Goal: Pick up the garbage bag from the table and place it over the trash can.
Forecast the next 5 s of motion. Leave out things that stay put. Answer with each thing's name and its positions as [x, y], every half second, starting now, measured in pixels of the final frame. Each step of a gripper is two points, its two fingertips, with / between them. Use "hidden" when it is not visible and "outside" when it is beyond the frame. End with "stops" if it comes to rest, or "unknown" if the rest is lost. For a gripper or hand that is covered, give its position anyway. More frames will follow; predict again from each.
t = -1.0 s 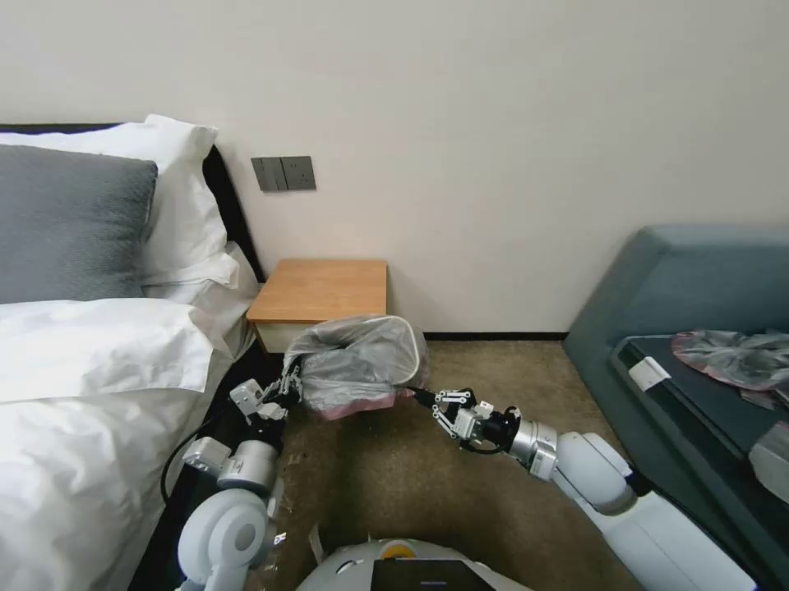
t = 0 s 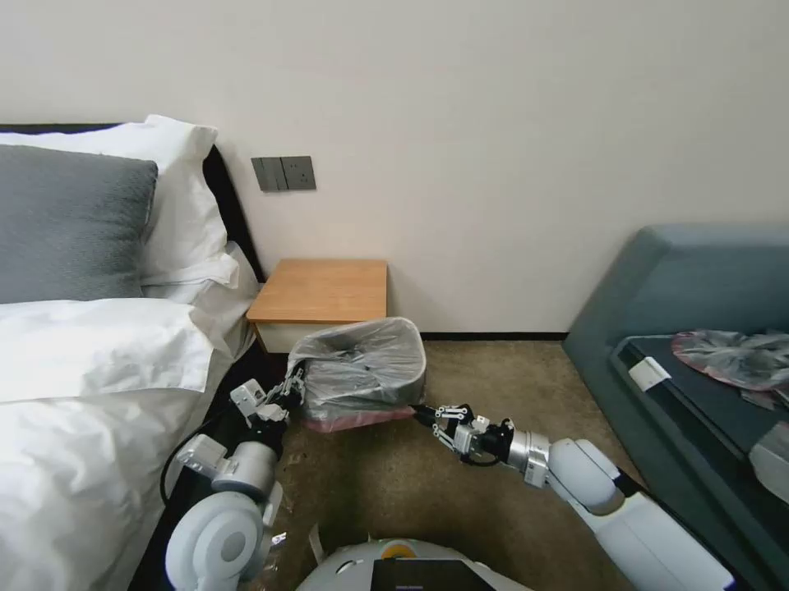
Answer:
translucent garbage bag: [357, 373] [354, 388] [353, 398] [362, 403] [367, 405] [371, 408] [372, 408] [375, 415] [380, 426] [382, 437] [383, 448]
small trash can: [357, 371] [355, 386] [355, 396] [363, 401] [368, 403] [372, 405] [371, 403] [374, 410] [379, 423] [381, 435] [383, 446]
left gripper: [303, 361]/[307, 363] [302, 371]/[306, 373] [306, 374]/[310, 376] [317, 374]/[321, 375] [324, 376]/[328, 377] [329, 377]/[332, 378] [327, 376]/[330, 377] [328, 386]/[331, 388] [331, 404]/[335, 406] [334, 416]/[338, 418] [337, 424]/[341, 426]
right gripper: [411, 409]/[412, 405] [397, 459]/[416, 415] [396, 389]/[423, 347] [383, 374]/[405, 350] [364, 384]/[382, 373] [350, 392]/[366, 384] [354, 389]/[371, 382] [367, 382]/[386, 370] [384, 373]/[405, 352] [376, 390]/[408, 361] [367, 405]/[406, 370]

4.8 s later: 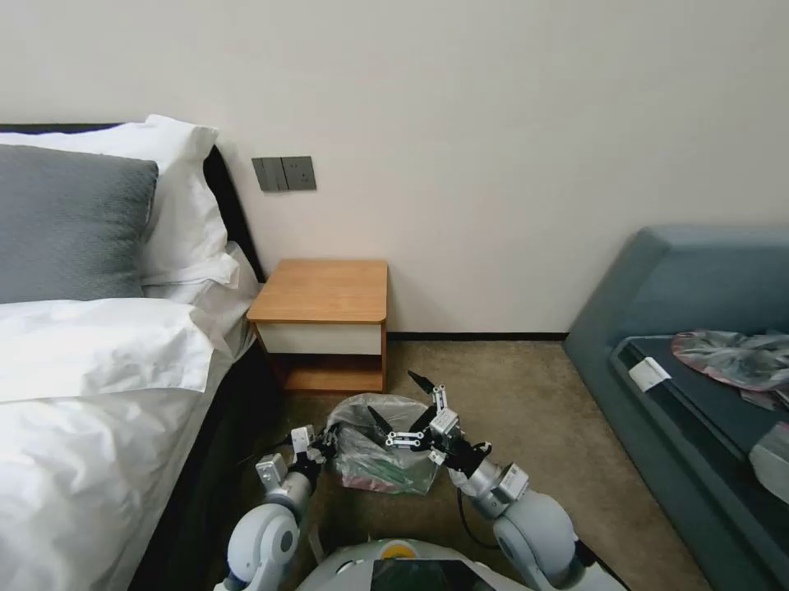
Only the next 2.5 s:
translucent garbage bag: [382, 443] [384, 455] [385, 462] stops
small trash can: [382, 442] [384, 452] [386, 459] stops
left gripper: [337, 422]/[340, 425] [337, 426]/[341, 429] [320, 430]/[345, 429] [302, 429]/[345, 426] [280, 423]/[333, 413] [258, 416]/[317, 398]
right gripper: [367, 405]/[407, 371] [365, 405]/[404, 370] [364, 404]/[402, 367] [363, 401]/[402, 364] [402, 396]/[445, 374] [452, 392]/[498, 387]

